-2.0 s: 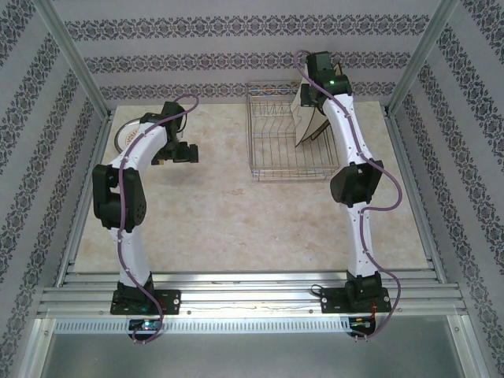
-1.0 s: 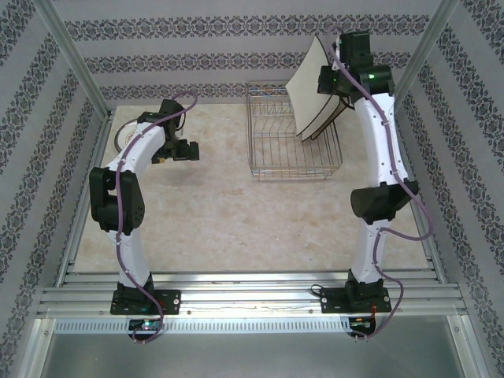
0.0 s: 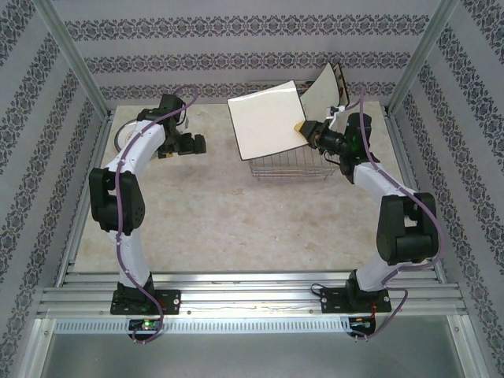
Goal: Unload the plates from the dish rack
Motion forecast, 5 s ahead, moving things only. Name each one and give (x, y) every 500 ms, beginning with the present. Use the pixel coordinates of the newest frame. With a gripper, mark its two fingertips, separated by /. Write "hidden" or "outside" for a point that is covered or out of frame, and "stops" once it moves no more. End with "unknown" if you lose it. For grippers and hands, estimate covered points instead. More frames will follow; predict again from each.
white square plate: (268, 120) (262, 123) (257, 126) (240, 124) (235, 124) (237, 132) (218, 128) (198, 111) (195, 122) (193, 133) (195, 138)
robot's left gripper: (174, 155)/(200, 152) (185, 147)/(209, 143) (207, 139)/(223, 133) (210, 135)/(224, 129) (215, 131)/(216, 130) (216, 134)/(217, 134) (200, 134)/(201, 133) (182, 122)/(183, 121) (176, 134)/(176, 133) (185, 147)/(186, 145) (189, 152)/(190, 151)
robot's right gripper: (296, 126)/(297, 127) (286, 131)/(286, 132) (285, 131)/(285, 132) (268, 127)/(268, 128) (262, 129)/(263, 130) (266, 122)/(269, 136) (287, 100)/(296, 114) (301, 116)/(320, 129) (312, 119)/(336, 130) (310, 120)/(335, 131) (311, 124)/(337, 133)

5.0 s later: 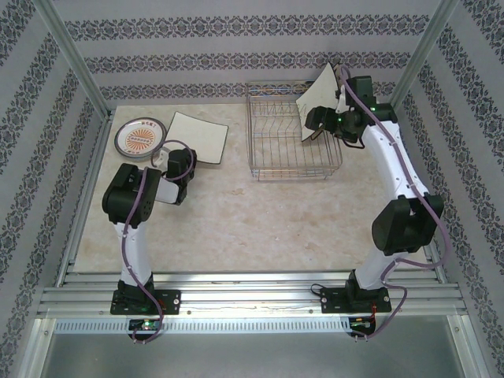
robot's left gripper: (189, 152)/(190, 151) (194, 149)/(195, 148) (197, 150)/(198, 145) (198, 152)/(201, 130) (196, 163)/(201, 140) (196, 155)/(213, 136) (181, 126)/(208, 124) (168, 133)/(195, 132) (165, 137)/(192, 136) (165, 140)/(192, 139) (164, 143)/(190, 142)
robot's right gripper: (311, 124)/(337, 133) (319, 128)/(348, 132) (320, 132)/(349, 134) (319, 132)/(348, 135) (318, 131)/(347, 134) (319, 112)/(349, 116) (317, 91)/(346, 92) (314, 92)/(341, 93) (312, 93)/(335, 95) (317, 91)/(324, 92) (318, 90)/(320, 90)

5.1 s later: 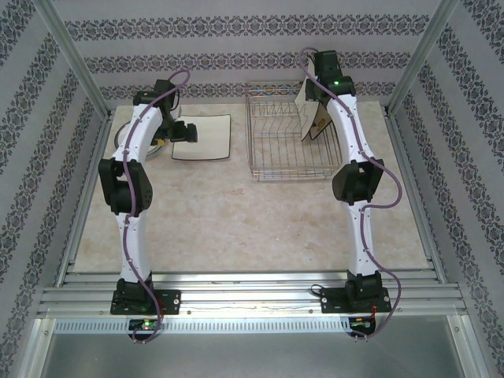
white square plate: (310, 100) (320, 94) (331, 71) (299, 92) (268, 112) (255, 116) (247, 118) (242, 118) (242, 119) (227, 119) (201, 115)
robot's left gripper: (164, 144)/(190, 142) (163, 147)/(189, 145) (161, 143)/(188, 141) (162, 146)/(188, 143) (163, 146)/(189, 142) (192, 135)/(208, 124) (218, 127)/(222, 115) (224, 125)/(225, 121) (224, 125)/(224, 124) (217, 124)/(217, 123) (186, 125)/(186, 123)
robot's right gripper: (318, 90)/(320, 90) (327, 83)/(329, 83) (345, 63)/(347, 63) (318, 95)/(319, 96) (293, 120)/(293, 121) (286, 119)/(286, 120) (276, 121)/(276, 122) (271, 120)/(271, 121) (269, 117)/(270, 121) (269, 108)/(276, 124) (288, 107)/(311, 118)

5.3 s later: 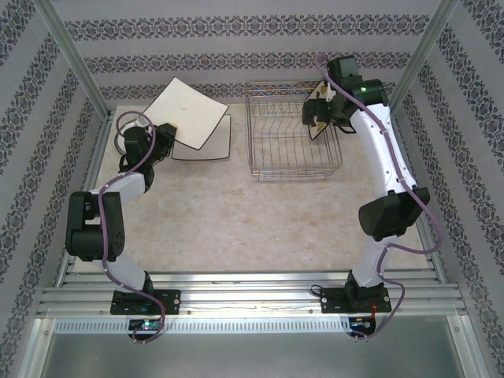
white square plate: (186, 113) (187, 125) (190, 130) (194, 133) (198, 135) stops
robot's left gripper: (174, 127)/(175, 126) (180, 140)/(180, 139) (186, 146)/(186, 144) (193, 148)/(194, 147) (196, 150)/(196, 148) (197, 151)/(197, 149) (196, 151)/(196, 149) (198, 157)/(199, 150) (196, 163)/(203, 145) (199, 161)/(207, 143) (198, 162)/(208, 145)
robot's right gripper: (310, 118)/(341, 120) (319, 129)/(350, 126) (319, 132)/(350, 129) (318, 133)/(350, 130) (318, 136)/(349, 133) (317, 139)/(348, 136) (315, 144)/(345, 141) stops

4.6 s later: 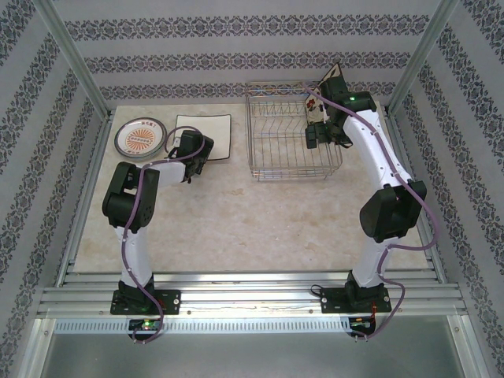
floral square plate: (326, 102) (326, 102) (326, 102) (326, 102) (326, 102) (324, 101) (320, 100) (322, 100) (310, 98) (296, 100) (274, 114)
robot's left gripper: (199, 161)/(207, 143) (192, 163)/(207, 145) (174, 116)/(203, 112) (175, 139)/(201, 139) (175, 138)/(201, 139) (174, 140)/(200, 140) stops
robot's right gripper: (315, 144)/(345, 140) (320, 138)/(350, 136) (334, 99)/(365, 102) (331, 99)/(357, 102) (331, 95)/(346, 97) (337, 94)/(338, 94) (332, 93)/(334, 93) (333, 90)/(335, 90) (339, 73)/(341, 73) (314, 98)/(316, 98) (300, 119)/(301, 119)

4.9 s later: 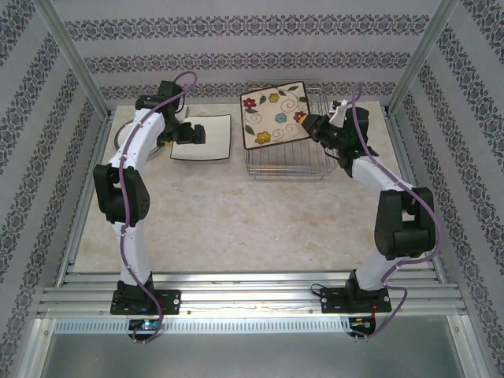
floral square plate: (275, 116) (271, 105) (267, 111) (246, 118) (246, 115) (246, 118) (229, 109) (202, 114) (193, 120) (191, 124) (193, 128)
robot's left gripper: (172, 144)/(199, 143) (182, 142)/(207, 140) (212, 127)/(227, 122) (222, 121)/(229, 115) (225, 120)/(226, 119) (225, 121)/(226, 120) (206, 107)/(207, 106) (182, 127)/(183, 125) (174, 131)/(175, 130) (186, 137)/(186, 136) (189, 142)/(190, 141)
robot's right gripper: (301, 119)/(301, 120) (299, 112)/(300, 113) (293, 118)/(293, 118) (273, 121)/(273, 122) (272, 118)/(272, 119) (272, 111)/(276, 119) (276, 108)/(292, 121) (306, 116)/(335, 119) (315, 133)/(346, 131) stops

